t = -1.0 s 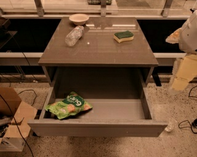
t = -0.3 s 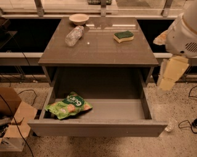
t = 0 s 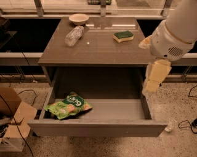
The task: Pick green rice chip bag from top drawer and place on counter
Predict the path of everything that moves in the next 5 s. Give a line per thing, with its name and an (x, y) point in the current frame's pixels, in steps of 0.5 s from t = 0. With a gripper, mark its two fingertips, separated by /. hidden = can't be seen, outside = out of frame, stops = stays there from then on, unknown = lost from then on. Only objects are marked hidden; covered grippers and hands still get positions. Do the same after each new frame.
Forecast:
robot gripper with yellow fingers: (147, 94)/(139, 46) (132, 96)/(124, 50) (125, 97)/(116, 52) (117, 100)/(109, 57) (106, 103)/(98, 63) (95, 104)/(88, 69) (86, 107)/(78, 74) (80, 110)/(73, 78) (75, 113)/(68, 82) (77, 115)/(71, 85) (79, 117)/(74, 88)

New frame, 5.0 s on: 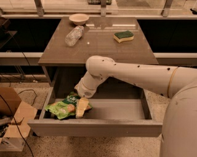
green rice chip bag: (69, 106) (68, 107) (66, 109) (67, 106) (72, 94) (76, 81) (75, 66) (74, 50) (73, 44) (76, 43) (79, 41)
robot gripper with yellow fingers: (79, 117)/(74, 88) (75, 115)/(72, 95) (71, 115)/(69, 99) (71, 110)/(70, 97) (78, 98)/(77, 85) (82, 84)/(81, 72) (80, 69)/(80, 57) (79, 54)/(79, 43) (77, 48)/(77, 37) (79, 46)/(79, 36) (82, 44)/(82, 34)

